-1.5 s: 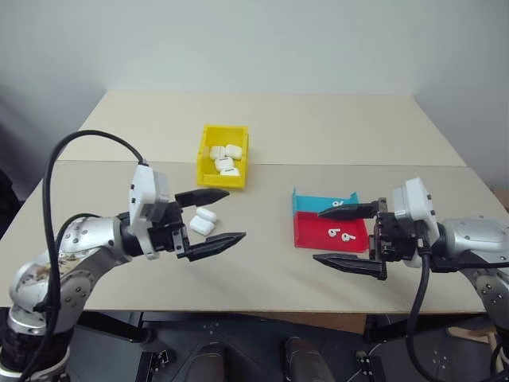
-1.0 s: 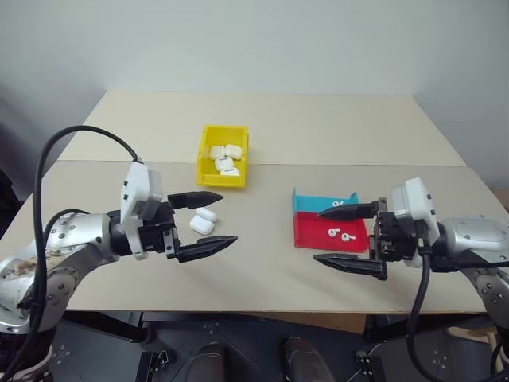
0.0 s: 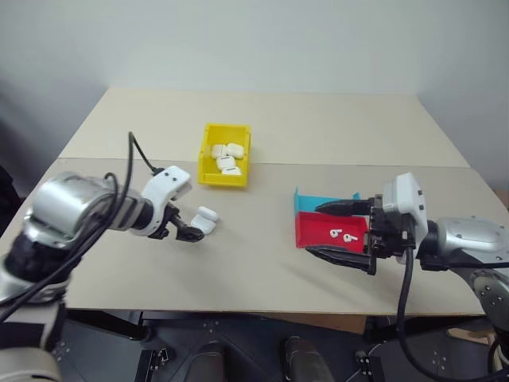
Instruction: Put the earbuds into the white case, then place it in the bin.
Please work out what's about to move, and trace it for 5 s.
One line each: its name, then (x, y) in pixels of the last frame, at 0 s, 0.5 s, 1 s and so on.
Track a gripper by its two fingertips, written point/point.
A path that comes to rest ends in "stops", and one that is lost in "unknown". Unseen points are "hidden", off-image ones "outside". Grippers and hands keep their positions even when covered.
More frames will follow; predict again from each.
white earbud charging case: (204, 221) (204, 220) (204, 218) (204, 216) (204, 217) (196, 212) (236, 174) (275, 199) (275, 201) (275, 203) (275, 198)
left gripper: (181, 213)/(204, 236) (187, 211)/(208, 234) (193, 209)/(212, 231) (195, 208)/(212, 228) (198, 210)/(216, 228) (190, 205)/(204, 221) (231, 168)/(253, 192) (269, 189)/(288, 225) (269, 190)/(288, 228) (268, 192)/(288, 229) (269, 187)/(289, 224)
right gripper: (314, 209)/(305, 248) (313, 210)/(303, 249) (312, 211)/(301, 250) (311, 210)/(299, 250) (309, 210)/(297, 251) (309, 210)/(297, 251) (324, 193)/(311, 230) (329, 209)/(327, 232) (334, 216)/(333, 234) (334, 222)/(333, 234) (331, 184)/(328, 195)

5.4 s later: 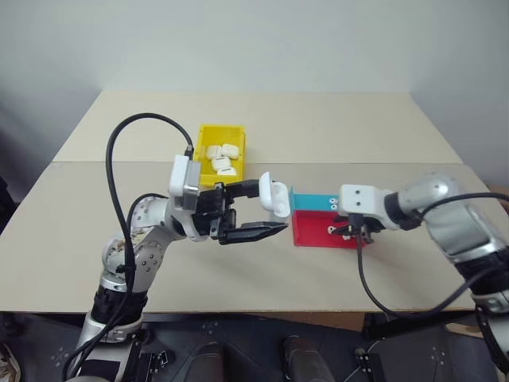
white earbud charging case: (275, 198) (273, 200) (272, 201) (273, 198) (285, 183) (291, 181) (291, 183) (282, 181) (279, 177) (275, 178) (272, 177)
white earbud: (334, 230) (336, 232) (336, 232) (328, 215) (311, 159) (296, 157) (296, 171) (285, 170) (281, 166) (277, 168) (273, 166)
left gripper: (269, 187)/(289, 225) (266, 189)/(286, 226) (266, 189)/(285, 227) (267, 187)/(288, 225) (278, 173)/(300, 210) (284, 172)/(306, 208) (285, 175)/(307, 210) (276, 173)/(298, 205) (272, 170)/(296, 201) (268, 171)/(293, 202) (265, 171)/(290, 196)
right gripper: (332, 220)/(331, 233) (340, 225)/(336, 236) (335, 227)/(334, 236) (327, 210)/(325, 219) (309, 150)/(305, 159) (295, 149)/(289, 158) (300, 154)/(288, 181) (326, 135)/(309, 163) (339, 175)/(334, 189) (338, 193)/(340, 205) (334, 196)/(336, 206)

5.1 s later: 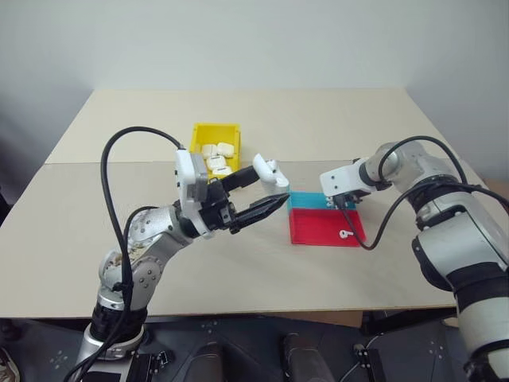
white earbud charging case: (271, 176) (274, 177) (270, 186) (264, 191) (270, 192) (264, 192) (258, 195) stops
white earbud: (272, 166) (275, 166) (270, 176) (264, 182) (271, 182) (265, 182) (260, 185) (257, 186) (260, 185) stops
white earbud: (331, 199) hidden hidden (333, 197) (324, 195) (321, 203) (319, 205) (317, 210) (314, 212) stops
red tray: (327, 228) (327, 228) (327, 228) (327, 228) (327, 228) (328, 229) (329, 231) (332, 235) (333, 239) stops
white earbud: (346, 234) (346, 234) (346, 234) (346, 234) (346, 234) (347, 235) (348, 237) (351, 241) stops
white earbud: (332, 205) (332, 205) (332, 205) (332, 205) (332, 205) hidden hidden hidden hidden (335, 216) (335, 216)
left gripper: (265, 170)/(289, 195) (267, 171)/(293, 197) (262, 179)/(288, 206) (257, 184)/(283, 208) (262, 184)/(285, 213) (257, 184)/(280, 214) (251, 186)/(276, 216) (249, 188)/(274, 217) (252, 187)/(276, 217) stops
right gripper: (333, 196)/(335, 205) (332, 198)/(332, 206) (330, 200)/(332, 207) (332, 194)/(333, 201) (326, 195)/(324, 201) (323, 202)/(321, 208) (321, 204)/(319, 210) (321, 207)/(320, 212) (325, 207)/(322, 216) (316, 199)/(316, 213) (313, 203)/(314, 214)

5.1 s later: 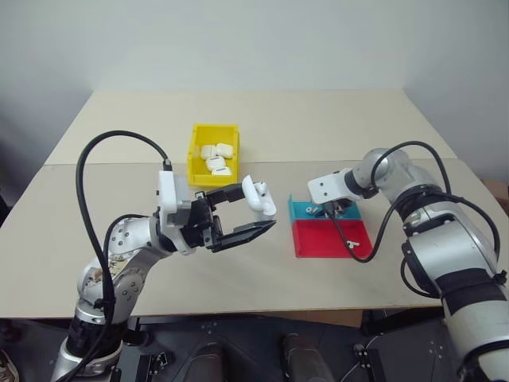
white earbud charging case: (259, 198) (262, 219) (264, 219) (259, 213) (261, 210) (279, 189) (301, 183) (311, 193) (310, 194) (307, 195) (305, 196)
white earbud: (261, 189) (265, 210) (266, 211) (260, 204) (262, 202) (281, 180) (304, 173) (315, 184) (314, 184) (310, 185) (307, 185)
white earbud: (311, 210) (311, 210) (311, 210) (311, 210) (310, 201) (318, 157) (347, 147) (333, 175) (319, 194) (314, 201) (313, 201)
white earbud: (352, 244) (352, 244) (352, 244) (352, 244) (352, 245) (356, 248) (357, 248) stops
white earbud: (335, 216) hidden hidden hidden hidden (340, 219) (342, 220) (343, 220) (344, 220) hidden (345, 220)
left gripper: (252, 189)/(276, 221) (257, 208)/(276, 242) (258, 209)/(278, 241) (252, 205)/(275, 230) (254, 202)/(277, 228) (271, 181)/(295, 213) (293, 175)/(317, 212) (303, 184)/(326, 223) (303, 184)/(326, 223) (300, 186)/(323, 223) (298, 187)/(319, 223)
right gripper: (313, 205)/(314, 215) (312, 206)/(311, 214) (311, 206)/(310, 214) (311, 206)/(310, 214) (310, 198)/(309, 205) (319, 150)/(315, 159) (352, 136)/(348, 144) (337, 163)/(334, 172) (320, 181)/(318, 192) (316, 187)/(319, 204) (331, 189)/(335, 205)

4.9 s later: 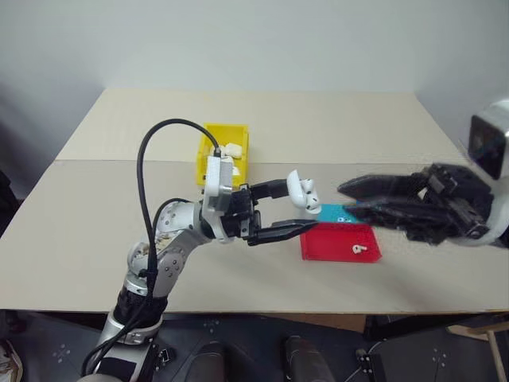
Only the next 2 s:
white earbud charging case: (305, 195) (309, 202) (305, 207) (232, 140) (225, 135)
left gripper: (297, 186)/(318, 223) (299, 190)/(320, 224) (297, 192)/(315, 224) (221, 136)/(246, 148) (216, 135)/(235, 141)
right gripper: (337, 189)/(343, 207) (305, 189)/(306, 199) (299, 189)/(298, 193) (311, 183)/(311, 186) (297, 166)/(297, 169)

